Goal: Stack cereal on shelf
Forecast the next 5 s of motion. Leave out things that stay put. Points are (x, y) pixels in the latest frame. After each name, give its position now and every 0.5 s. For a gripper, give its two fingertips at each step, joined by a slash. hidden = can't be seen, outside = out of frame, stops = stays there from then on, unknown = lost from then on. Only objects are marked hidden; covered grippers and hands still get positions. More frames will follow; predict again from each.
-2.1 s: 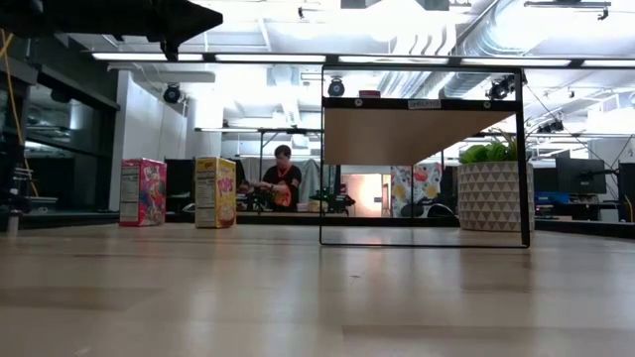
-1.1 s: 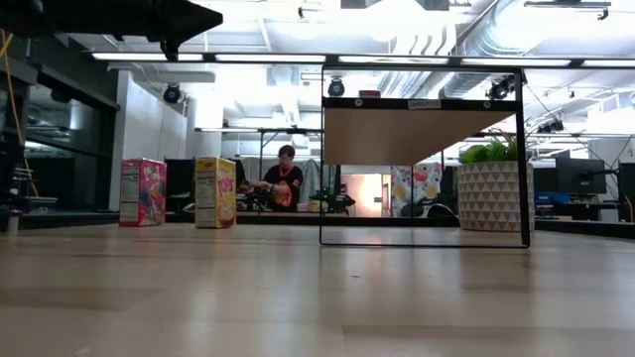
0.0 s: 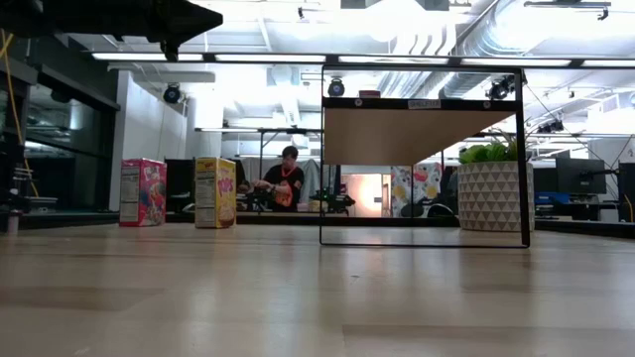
purple cereal box: hidden hidden hidden hidden hidden hidden hidden (372, 58) (421, 53) (427, 80) (425, 95)
robot's right gripper: outside outside outside outside outside outside outside (368, 41)/(377, 44) (411, 28)/(420, 31) (422, 74)/(432, 78) (417, 90)/(427, 93)

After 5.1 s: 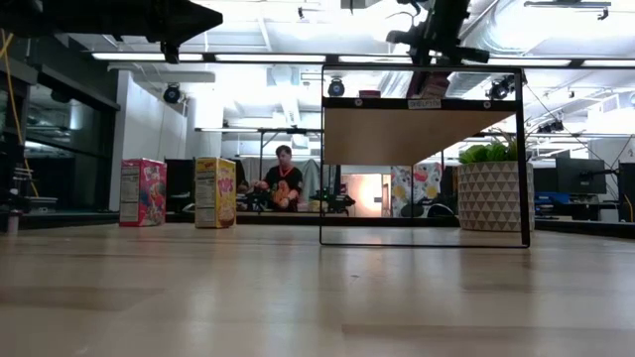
purple cereal box: (425, 97) (422, 100) (416, 102) (410, 105) (406, 106) (406, 106) (406, 106) (405, 106) (405, 106) stops
robot's right gripper: (416, 95)/(426, 98) (412, 99)/(422, 101) (402, 105)/(418, 108) (391, 100)/(410, 105) (396, 87)/(415, 92) (435, 71)/(451, 74) (431, 108)/(433, 109) (424, 122)/(424, 122) (419, 127)/(419, 127) (413, 123)/(413, 123) (411, 123)/(411, 123)

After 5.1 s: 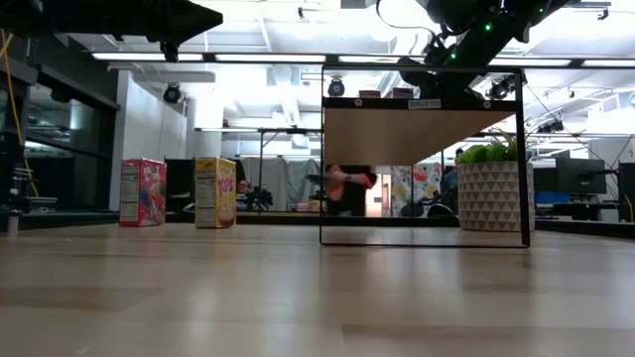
robot's left gripper: (223, 19)/(223, 19) (223, 19)/(223, 19) (223, 19)/(223, 19) (223, 20)/(223, 19) (219, 26)/(218, 26) (211, 20)/(211, 20) (212, 22)/(212, 22) (220, 45)/(220, 45) (221, 100)/(233, 97) (215, 148)/(235, 145) (212, 183)/(233, 179)
robot's right gripper: (411, 123)/(411, 123) (404, 118)/(404, 118) (400, 128)/(400, 128) (401, 126)/(401, 126) (407, 112)/(407, 112) (443, 93)/(443, 93) (433, 44)/(433, 44) (431, 38)/(432, 58) stops

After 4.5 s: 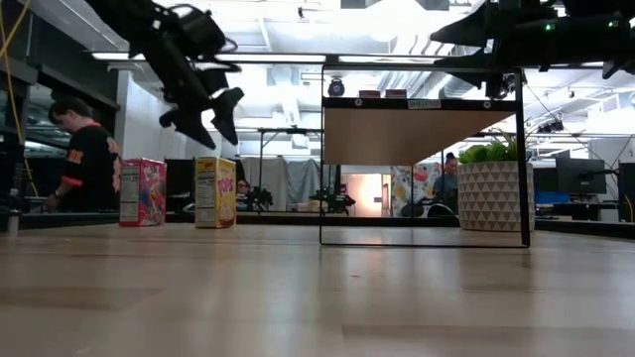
yellow Pops cereal box: (215, 192) (215, 192) (215, 193) (237, 126) (281, 38) (352, 44) (375, 78) (373, 95) (375, 86) stops
robot's left gripper: (215, 148)/(235, 145) (212, 183)/(233, 179) (209, 185)/(227, 183) (229, 155)/(236, 151) (280, 14)/(284, 5) (352, 41)/(357, 38) (371, 69)/(376, 66) (375, 77)/(383, 73) (376, 58)/(385, 53) (373, 60)/(382, 54) (373, 65)/(381, 57)

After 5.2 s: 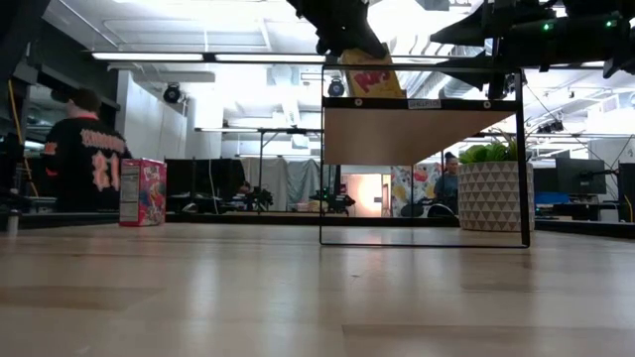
yellow Pops cereal box: (375, 86) (374, 88) (376, 91) (379, 93) (381, 95) (382, 95) (382, 95) (382, 95) (382, 95) (381, 95) (388, 91)
robot's left gripper: (372, 65)/(380, 58) (370, 68)/(378, 61) (370, 67)/(379, 60) (370, 58)/(382, 48) (345, 40)/(354, 27) (304, 92)/(317, 84) (321, 101)/(334, 89) (328, 93)/(329, 93) (325, 103)/(325, 103) (339, 118)/(339, 118) (369, 117)/(369, 117)
robot's right gripper: (431, 37)/(434, 64) (431, 37)/(434, 64) (431, 37)/(434, 64) (431, 37)/(434, 64) (431, 38)/(434, 65) (431, 38)/(435, 66) (431, 50)/(431, 61) (431, 59)/(431, 60) (397, 89)/(397, 89) (389, 98)/(389, 98) (397, 111)/(397, 111)

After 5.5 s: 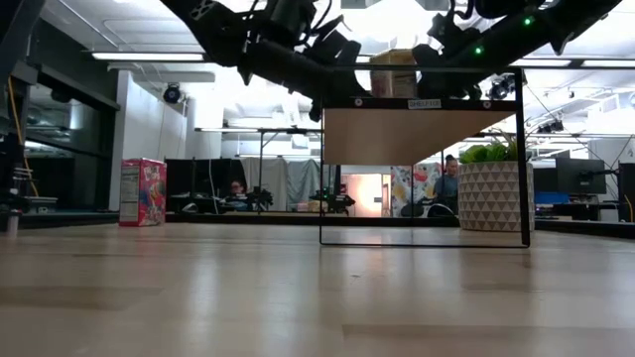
yellow Pops cereal box: (394, 88) (382, 92) (382, 97) (383, 102) (383, 102) (383, 102) (385, 101) hidden hidden hidden hidden
robot's left gripper: (379, 108)/(379, 108) (376, 101)/(376, 101) (375, 108)/(375, 108) (356, 117)/(356, 117) (353, 128)/(353, 128) (354, 124)/(354, 124) (355, 123)/(355, 123) (348, 123)/(348, 123) (339, 111)/(339, 111) (353, 96)/(353, 96) (350, 99)/(350, 98)
robot's right gripper: (399, 104)/(399, 104) (400, 104)/(400, 104) (399, 106)/(399, 106) (413, 101)/(413, 101) (392, 74)/(392, 74) (388, 85)/(388, 85) (396, 90)/(396, 90) (409, 93)/(409, 93) (434, 115)/(434, 115) (443, 124)/(443, 124) (445, 128)/(445, 128)

